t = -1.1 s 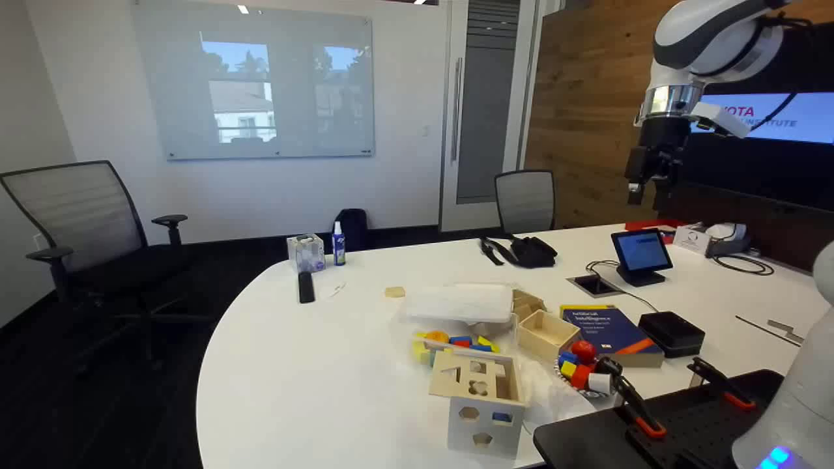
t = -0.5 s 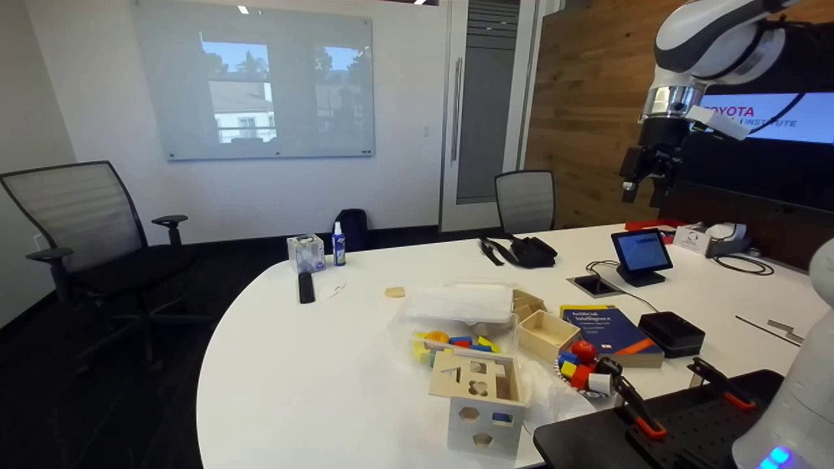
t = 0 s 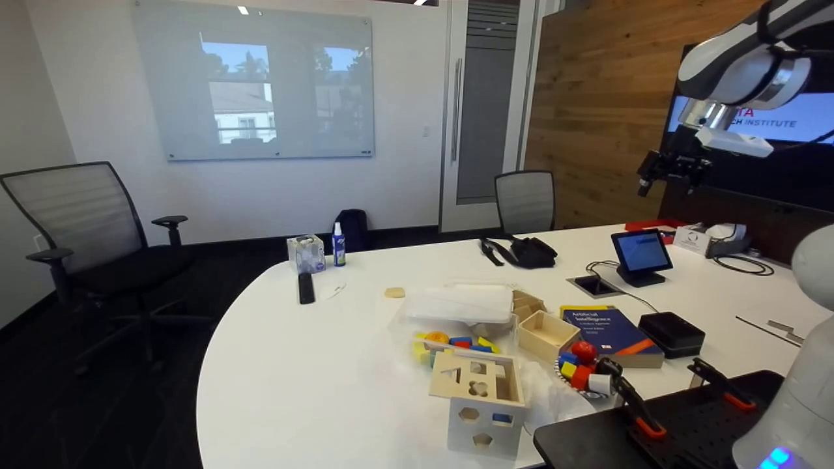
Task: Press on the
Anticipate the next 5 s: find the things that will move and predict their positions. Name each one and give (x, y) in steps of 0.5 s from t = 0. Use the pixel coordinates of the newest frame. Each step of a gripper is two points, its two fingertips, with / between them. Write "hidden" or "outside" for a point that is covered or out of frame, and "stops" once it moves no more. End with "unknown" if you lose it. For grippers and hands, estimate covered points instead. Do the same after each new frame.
gripper: (675, 200)/(643, 195) (711, 215)/(680, 209) (695, 242)/(686, 240) (698, 267)/(698, 266) (702, 291)/(701, 291) (707, 311)/(707, 311) (705, 319)/(704, 319) (699, 321)/(699, 321) (689, 320)/(689, 320) stops

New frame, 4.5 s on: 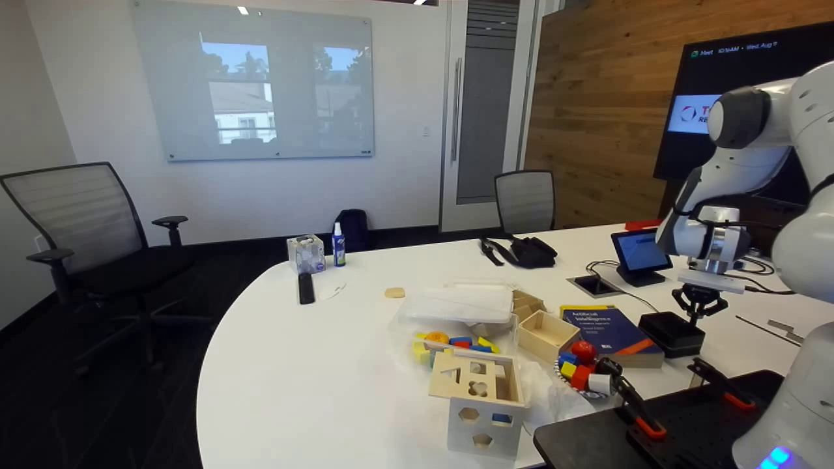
gripper: (693, 323)/(693, 323) (692, 324)/(692, 324) (692, 324)/(691, 323) (692, 324)/(691, 323) (692, 324)/(691, 324) (692, 323)/(691, 323) (690, 302)/(689, 302) (670, 277)/(669, 276) (650, 277)/(644, 277) (650, 279)/(624, 279) (649, 277)/(615, 279)

